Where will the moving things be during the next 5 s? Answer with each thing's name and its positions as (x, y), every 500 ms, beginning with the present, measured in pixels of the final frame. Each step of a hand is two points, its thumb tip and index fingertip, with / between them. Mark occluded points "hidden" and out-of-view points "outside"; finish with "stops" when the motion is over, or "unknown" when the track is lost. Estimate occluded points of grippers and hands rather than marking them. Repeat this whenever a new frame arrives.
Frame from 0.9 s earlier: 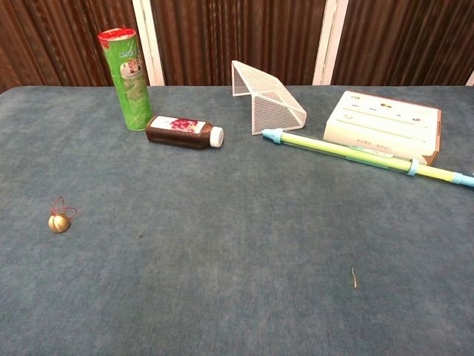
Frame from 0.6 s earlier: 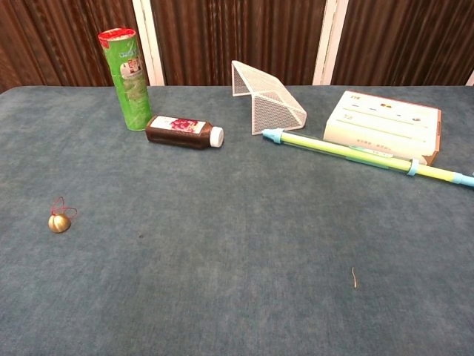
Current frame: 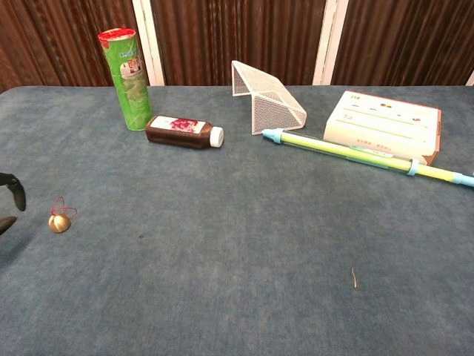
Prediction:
small brass bell with red string: (59, 222) (59, 222) (59, 222) (60, 222) (60, 222) (60, 223) (60, 223) (51, 212) (47, 199) (56, 212) (55, 222)
black and silver robot hand: (16, 218)/(23, 209) (39, 215)/(47, 205) (48, 217)/(53, 211) (52, 217)/(55, 211) (54, 218)/(55, 213) (55, 218)/(57, 214) (56, 219)/(55, 215) (48, 209)/(50, 206) (44, 194)/(46, 191) (54, 206)/(55, 202) (54, 211)/(73, 194)

